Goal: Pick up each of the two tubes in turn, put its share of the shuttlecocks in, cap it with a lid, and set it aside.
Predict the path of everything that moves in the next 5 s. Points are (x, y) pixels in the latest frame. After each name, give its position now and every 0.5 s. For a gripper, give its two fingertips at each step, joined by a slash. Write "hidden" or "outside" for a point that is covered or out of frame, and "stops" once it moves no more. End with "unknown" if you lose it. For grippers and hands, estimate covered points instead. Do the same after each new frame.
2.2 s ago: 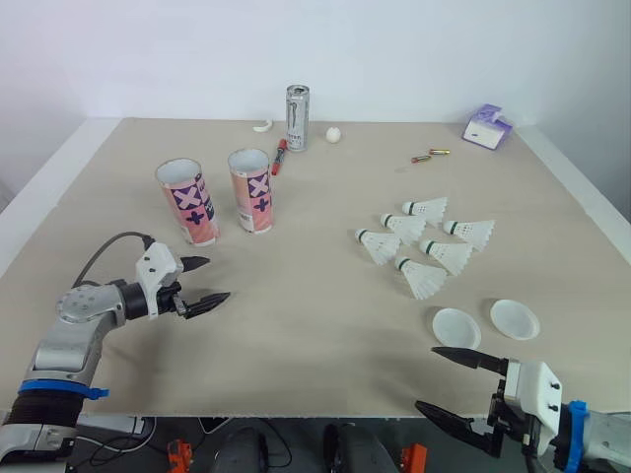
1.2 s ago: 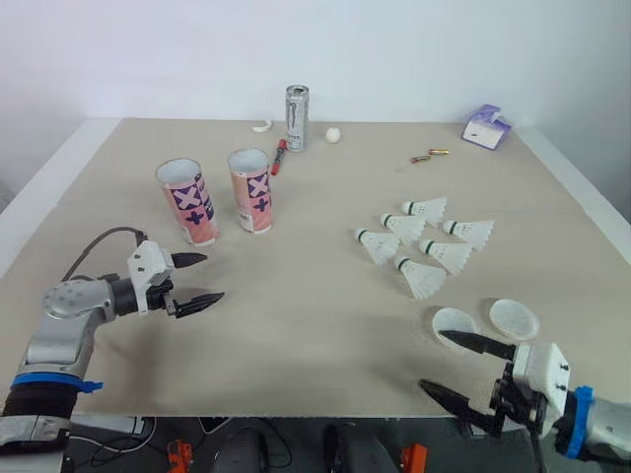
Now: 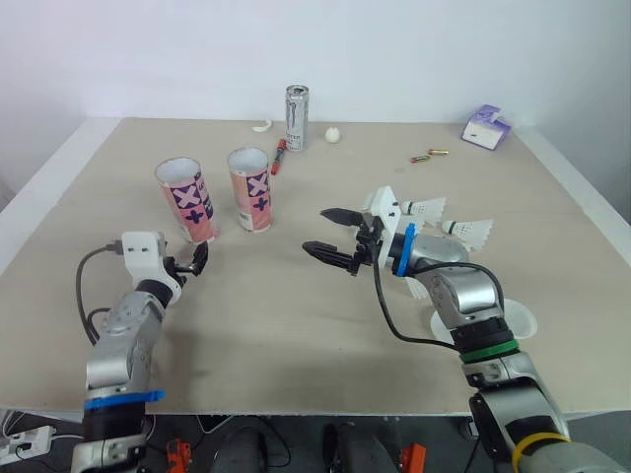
pink shuttlecock tube: (188, 202) (189, 200) (190, 198) (191, 196) (190, 209) (196, 228) (268, 266) (296, 268) (305, 268) stops
left gripper: (164, 238)/(206, 241) (176, 228)/(218, 231) (180, 222)/(220, 225) (183, 217)/(223, 219) (183, 224)/(219, 235) (187, 236)/(220, 256) (255, 272)/(266, 303) (279, 273)/(286, 305) (284, 274)/(291, 306) stops
right gripper: (319, 213)/(302, 245) (317, 214)/(299, 247) (319, 214)/(301, 248) (320, 214)/(303, 248) (329, 221)/(309, 256) (339, 228)/(317, 265) (362, 250)/(336, 288) (364, 269)/(343, 315) (405, 279)/(375, 306) (434, 281)/(396, 290) (428, 274)/(390, 277)

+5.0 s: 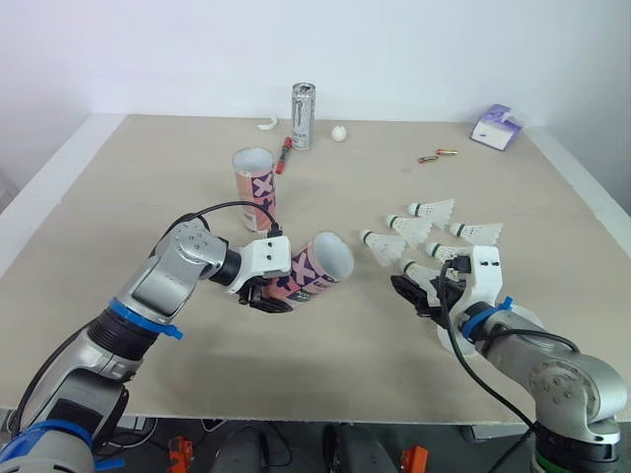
white shuttlecock: (425, 279) (423, 255) (422, 230) hidden hidden hidden hidden hidden hidden hidden hidden
white shuttlecock: (383, 245) (383, 245) (383, 245) (383, 245) (383, 245) (383, 245) (381, 245) (382, 242) (378, 218) (384, 212) (362, 222)
right gripper: (428, 274)/(390, 277) (427, 258)/(403, 262) (426, 241)/(415, 247) (425, 230)/(411, 240) (425, 222)/(397, 239) (412, 228)/(376, 243) (390, 237)/(355, 246) (380, 238)/(360, 244) (372, 220)/(363, 223) (380, 226)/(374, 232) (372, 229)/(356, 243)

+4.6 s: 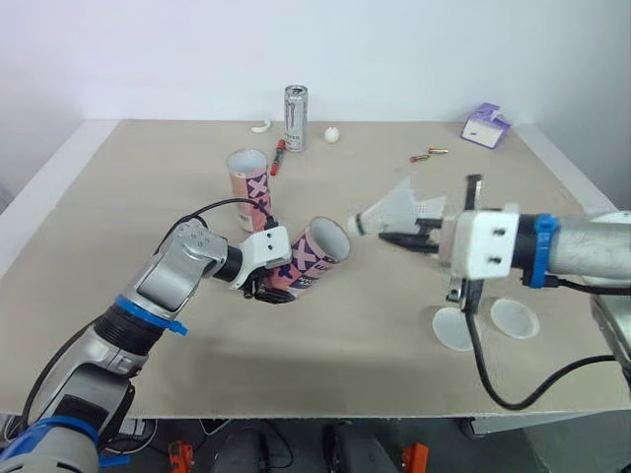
pink shuttlecock tube: (309, 259) (314, 259) (314, 260) (314, 260) (314, 260) (314, 260) (314, 261) (316, 261) (318, 261) stops
white shuttlecock: (385, 213) (356, 224) (337, 240) (325, 249) (325, 249) (325, 249) (325, 250) (327, 250) hidden hidden hidden
white shuttlecock: hidden (453, 257) (453, 257) (453, 257) (453, 257) (455, 256) (462, 229) (412, 212) (366, 221) (348, 237) (337, 250)
right gripper: (383, 229)/(378, 236) (369, 229)/(351, 245) (445, 224)/(412, 238) (484, 236)/(444, 246) (470, 253)/(433, 258) (458, 254)/(434, 256) (453, 234)/(445, 237) (406, 227)/(400, 231) (374, 220)/(368, 235) (374, 202)/(367, 235) (364, 204)/(359, 237)

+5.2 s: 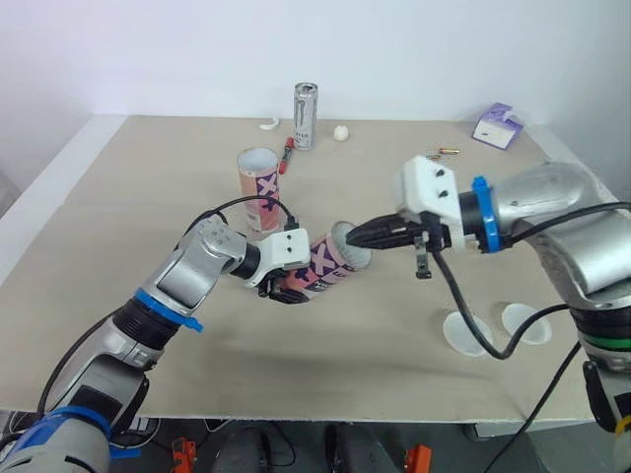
pink shuttlecock tube: (327, 261) (330, 262) (330, 261) (330, 261) (333, 262) (344, 275) (346, 277) stops
white shuttlecock: (342, 250) hidden hidden (341, 249) (340, 247) (345, 260) (347, 262) stops
white round plastic lid: (464, 332) (464, 332) (464, 332) (464, 332) (468, 332) (468, 332) (468, 332) (468, 332) (468, 332) (446, 315) (407, 288)
left gripper: (304, 268)/(310, 300) (309, 269)/(315, 300) (310, 268)/(317, 300) (310, 267)/(317, 300) (324, 267)/(335, 301) (346, 277)/(359, 314) stops
right gripper: (346, 236)/(346, 241) (335, 250)/(335, 255) (333, 252)/(334, 257) (366, 230)/(367, 235) (421, 234)/(421, 239) (451, 280)/(448, 289) (467, 288)/(460, 312) (466, 297)/(461, 314) (465, 306)/(462, 316) (439, 291)/(438, 299) (397, 262)/(398, 269)

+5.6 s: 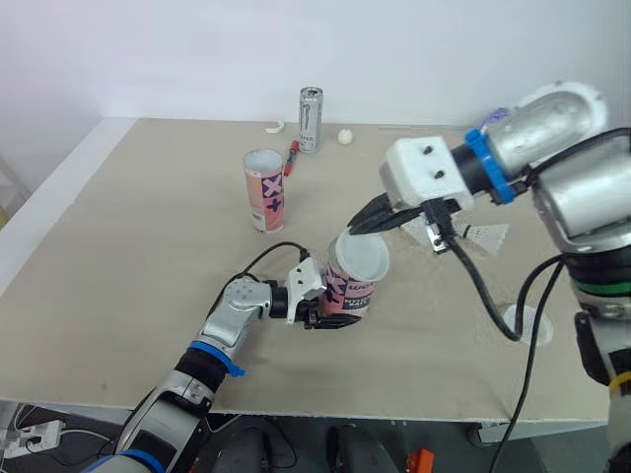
right gripper: (347, 226)/(349, 233) (341, 229)/(344, 236) (342, 230)/(345, 237) (348, 228)/(351, 235) (360, 217)/(361, 224) (366, 214)/(366, 221) (350, 243)/(351, 250) (345, 249)/(346, 255) (345, 254)/(346, 260) (363, 235)/(364, 240) (402, 207)/(399, 217)

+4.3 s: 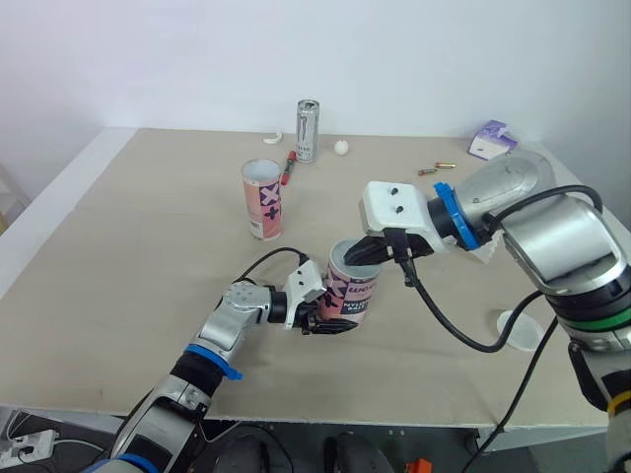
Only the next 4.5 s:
pink shuttlecock tube: (350, 284) (355, 282) (353, 281) (354, 281) (357, 282) (357, 282) (352, 282) (357, 282) (530, 249) (614, 266)
white round plastic lid: (356, 259) (361, 258) (359, 256) (359, 257) (364, 258) (365, 260) (357, 261) (360, 260) (557, 224) hidden
left gripper: (346, 287)/(359, 324) (351, 286)/(364, 323) (350, 285)/(362, 324) (348, 286)/(354, 327) (327, 288)/(332, 329) (315, 290)/(320, 332) (314, 289)/(319, 333) (317, 286)/(323, 331) (323, 287)/(329, 335) (328, 287)/(333, 334)
right gripper: (344, 257)/(345, 263) (392, 201)/(391, 206) (404, 261)/(393, 282) (387, 290)/(374, 328) (367, 291)/(351, 331) (351, 288)/(332, 327) (342, 286)/(321, 322) (344, 285)/(323, 317) (505, 260)/(471, 269) (590, 275)/(555, 279)

